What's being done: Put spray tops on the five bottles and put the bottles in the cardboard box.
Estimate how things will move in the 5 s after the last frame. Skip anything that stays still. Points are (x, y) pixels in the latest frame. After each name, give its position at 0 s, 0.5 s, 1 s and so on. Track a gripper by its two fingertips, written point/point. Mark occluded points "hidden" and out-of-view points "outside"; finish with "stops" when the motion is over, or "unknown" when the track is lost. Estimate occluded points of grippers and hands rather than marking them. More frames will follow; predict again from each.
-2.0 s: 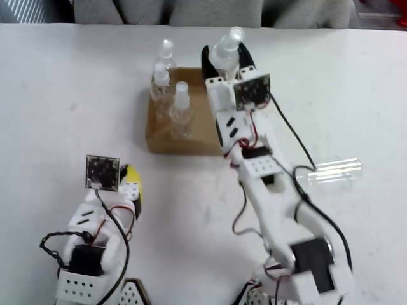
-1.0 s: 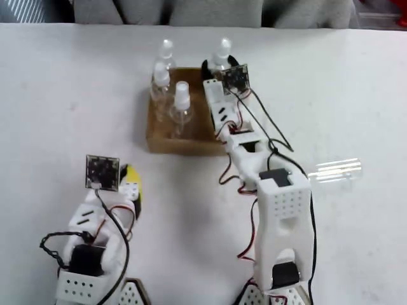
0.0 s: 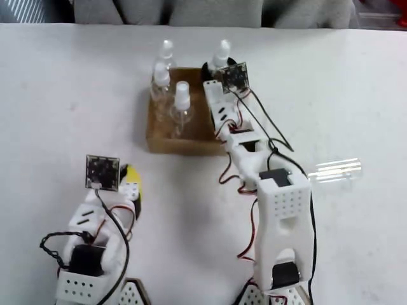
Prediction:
clear bottle with white spray top: (218, 74) (219, 73) (223, 70) (225, 71) (228, 77) stops
right gripper: (205, 62)/(229, 58) (206, 62)/(230, 57) (209, 60)/(235, 55) (211, 62)/(239, 58) (212, 72)/(247, 66) (213, 68)/(255, 67) (217, 54)/(259, 54) (226, 37)/(269, 40) (253, 31)/(298, 36) (282, 98)/(319, 102) (288, 141)/(320, 142)

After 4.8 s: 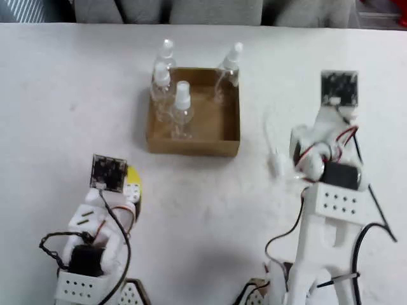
white spray top with tube: (274, 154) (274, 154) (274, 154) hidden hidden hidden hidden hidden (219, 229) stops
left gripper: (125, 165)/(130, 166) (125, 166)/(130, 167) (125, 166)/(130, 168) (125, 166)/(130, 168) (123, 166)/(127, 167) (113, 172)/(117, 173) (106, 179)/(111, 180) (106, 180)/(110, 181) (107, 180)/(111, 181) (113, 177)/(117, 179) (135, 160)/(140, 163)
right gripper: (298, 134)/(331, 137) (278, 150)/(308, 148) (266, 162)/(292, 158) (272, 159)/(288, 157) (268, 159)/(283, 156) (243, 181)/(255, 172) (228, 223)/(227, 211) (231, 219)/(233, 203) (249, 210)/(257, 195) (298, 220)/(315, 214) (331, 244)/(344, 255)

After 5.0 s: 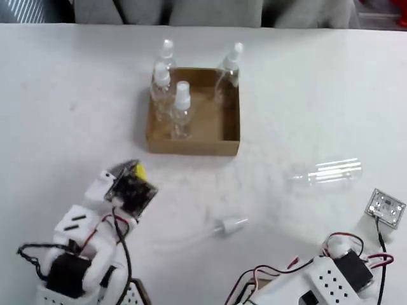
white spray top with tube: (219, 229) (219, 229) hidden hidden hidden hidden hidden hidden hidden hidden (177, 176)
left gripper: (135, 160)/(140, 163) (215, 198)/(219, 207) (219, 205)/(222, 217) (223, 211)/(226, 227) (226, 217)/(230, 236) (227, 216)/(231, 236) (228, 215)/(233, 236) (230, 217)/(236, 235) (229, 218)/(233, 229) (217, 205)/(223, 215) (169, 183)/(178, 191)

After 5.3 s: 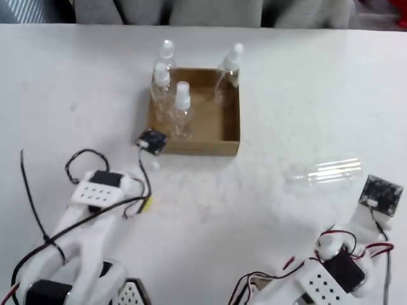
white spray top with tube: (144, 177) (123, 175) stops
left gripper: (136, 182)/(146, 189) (116, 180)/(128, 187) stops
right gripper: (328, 231)/(345, 241) (355, 182)/(383, 193) (358, 172)/(373, 147) (341, 184)/(341, 154) (332, 183)/(331, 156) (340, 185)/(340, 162) (379, 189)/(387, 169) (400, 196)/(406, 178) (400, 196)/(406, 178) outside outside

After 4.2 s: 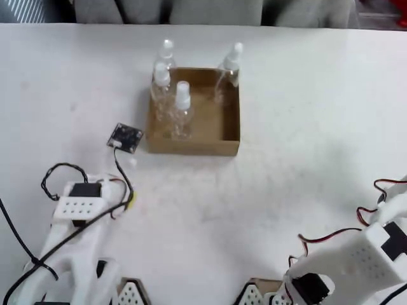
right gripper: (401, 196)/(406, 178) outside outside outside (391, 186)/(406, 177) (385, 190)/(404, 176) (383, 193)/(401, 175) (383, 196)/(398, 177) (383, 199)/(396, 179) (384, 201)/(396, 180) (385, 191)/(402, 179)

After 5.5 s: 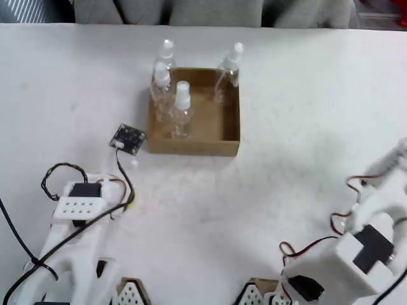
white spray top with tube: (125, 176) (125, 176) (125, 176) (125, 176) (125, 176) (125, 172) (111, 112) (110, 44) (152, 49) (190, 73) (200, 86)
clear bottle without top: hidden hidden (338, 97) (307, 108) (258, 129) (223, 148) (205, 161) (201, 166) stops
left gripper: (117, 180)/(128, 187) (117, 180)/(128, 187) (117, 180)/(128, 187) (117, 180)/(128, 187) (117, 180)/(128, 187) (117, 175)/(128, 182) (105, 102)/(125, 106) (97, 31)/(127, 34) (139, 34)/(168, 37) (180, 57)/(205, 60) (190, 70)/(215, 73)
right gripper: (371, 172)/(391, 176) (343, 121)/(362, 134) (329, 88)/(356, 94) (292, 93)/(322, 92) (241, 115)/(268, 108) (205, 137)/(229, 128) (187, 156)/(215, 145) (182, 162)/(210, 150) (181, 164)/(208, 152) stops

